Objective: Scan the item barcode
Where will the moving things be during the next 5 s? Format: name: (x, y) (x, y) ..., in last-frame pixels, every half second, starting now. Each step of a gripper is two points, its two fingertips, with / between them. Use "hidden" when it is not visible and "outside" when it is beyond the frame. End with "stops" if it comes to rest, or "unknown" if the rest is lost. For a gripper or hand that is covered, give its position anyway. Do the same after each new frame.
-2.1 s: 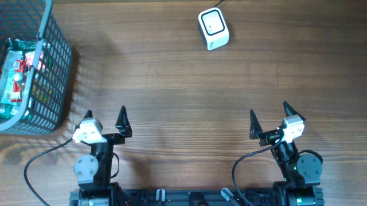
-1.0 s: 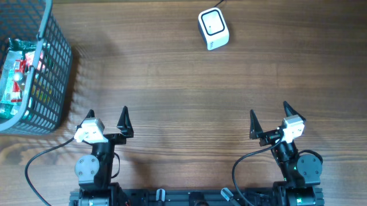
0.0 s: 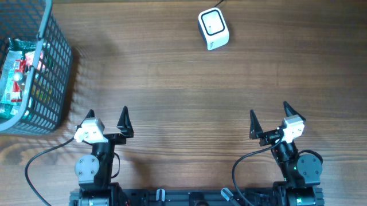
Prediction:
robot's left gripper: (97, 110)/(124, 108) (97, 110)/(124, 108) (97, 110)/(124, 108) (97, 110)/(124, 108) (92, 110)/(120, 106) (49, 60)/(88, 47) outside/(31, 25) outside outside/(18, 66) (9, 87)/(35, 71) (24, 86)/(38, 77)

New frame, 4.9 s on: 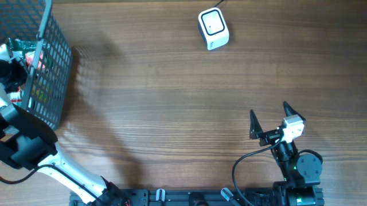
yellow bottle with silver cap: (29, 87) (29, 87) (29, 87) hidden (63, 39) (138, 60) (214, 80) (229, 86) (230, 90) (230, 93) (231, 94)
robot's left gripper: (24, 86)/(38, 77) (30, 87)/(39, 81) (30, 84)/(35, 80) outside (84, 50)/(91, 46) (193, 66)/(200, 65) (222, 80)/(229, 80) (228, 90)/(235, 91) (224, 92)/(245, 94) (226, 95)/(236, 97) (228, 93)/(243, 94)

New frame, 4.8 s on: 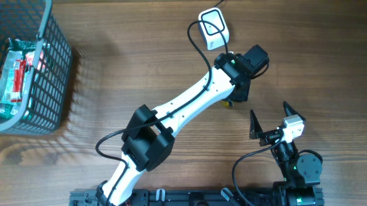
robot's left gripper: (228, 95)/(237, 96) (231, 90)/(240, 91) (228, 87)/(244, 91) (232, 89)/(240, 90) (218, 77)/(243, 78) (42, 3)/outside outside (17, 67)/(38, 48) (38, 71)/(57, 57) (39, 65)/(50, 56) (4, 23)/(21, 13)

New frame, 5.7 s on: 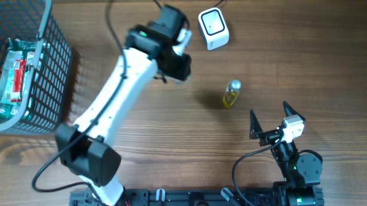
jar with green lid: (178, 72) (198, 101) (206, 108) (205, 107) (205, 107) (205, 107) (205, 107) (205, 107) (210, 108) stops
small pink tissue pack: hidden hidden hidden hidden hidden hidden (176, 100) (182, 107) hidden hidden hidden
robot's left gripper: (173, 68)/(187, 72) (193, 98)/(207, 100) (199, 106)/(215, 108) (192, 104)/(219, 106) (196, 104)/(214, 106) (191, 101)/(199, 101) (171, 100)/(179, 100) (180, 108)/(187, 108) (190, 110)/(197, 110) (185, 112)/(192, 112) (187, 109)/(194, 109)

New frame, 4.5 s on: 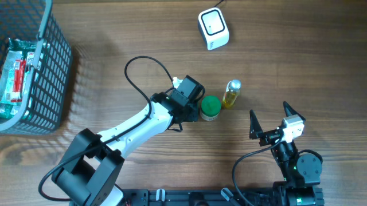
red stick packet: (18, 81) (18, 81) (18, 81) (18, 81) (18, 81) (18, 81) (18, 81) (24, 77) (37, 64) (50, 50) (86, 62)
green 3M gloves package: (21, 79) (21, 79) (21, 79) (21, 79) (21, 79) (21, 79) (21, 79) (28, 74) (45, 63) (62, 51) (87, 61)
light teal packet: (11, 85) (11, 85) (11, 85) (11, 85) (11, 85) (11, 85) (11, 85) hidden hidden (62, 18) (85, 41)
robot's left gripper: (185, 112)/(192, 112) (187, 109)/(194, 109) (180, 110)/(201, 108) (170, 107)/(196, 107) outside outside/(8, 54) (8, 87)/(36, 84) (25, 86)/(29, 85) (7, 48)/(12, 48) (39, 39)/(43, 37) (136, 80)/(139, 80)

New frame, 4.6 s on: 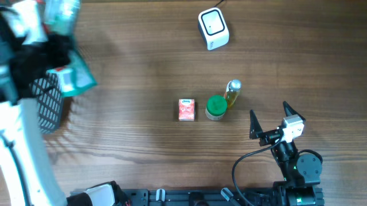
red stick packet: (52, 48) (94, 65) (136, 83) (170, 97) stops
green 3M gloves package: (65, 49) (93, 64) (120, 79) (142, 92) stops
light teal packet: (62, 18) (91, 47) (119, 76) (142, 99) stops
robot's left gripper: (70, 44)/(74, 43) (142, 87)/(144, 87) (137, 96)/(160, 92) (111, 70)/(138, 61) (96, 72)/(121, 60) stops
robot's right gripper: (252, 111)/(282, 103) (252, 111)/(282, 103) (252, 111)/(282, 103) (252, 111)/(282, 103) (252, 111)/(282, 103) (252, 111)/(282, 103) (253, 110)/(283, 103) (262, 105)/(294, 99) (248, 80)/(276, 82) (237, 81)/(265, 88) (237, 75)/(265, 83)

